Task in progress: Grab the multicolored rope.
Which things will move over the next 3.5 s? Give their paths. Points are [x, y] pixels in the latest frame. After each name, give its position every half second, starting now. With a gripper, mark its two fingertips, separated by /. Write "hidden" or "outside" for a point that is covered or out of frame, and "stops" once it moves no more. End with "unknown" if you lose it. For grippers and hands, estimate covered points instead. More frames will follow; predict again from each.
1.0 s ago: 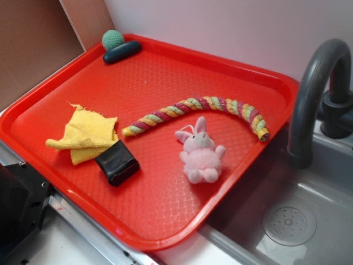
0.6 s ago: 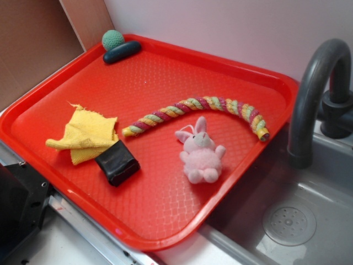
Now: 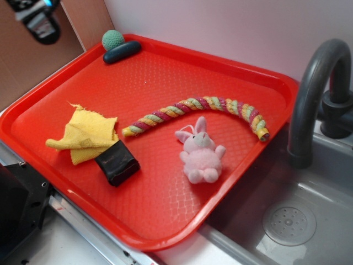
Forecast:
multicolored twisted rope: [202, 104] [202, 104] [202, 104] [203, 103] [203, 101] [204, 101] [191, 85] [160, 47]
robot's right gripper: [61, 25]/[69, 46] [125, 42]/[136, 65] [173, 86]/[188, 107] [182, 105]/[194, 128] [191, 114]/[201, 137] [195, 123]/[200, 140] [191, 125]/[196, 136] [152, 70]/[161, 78]

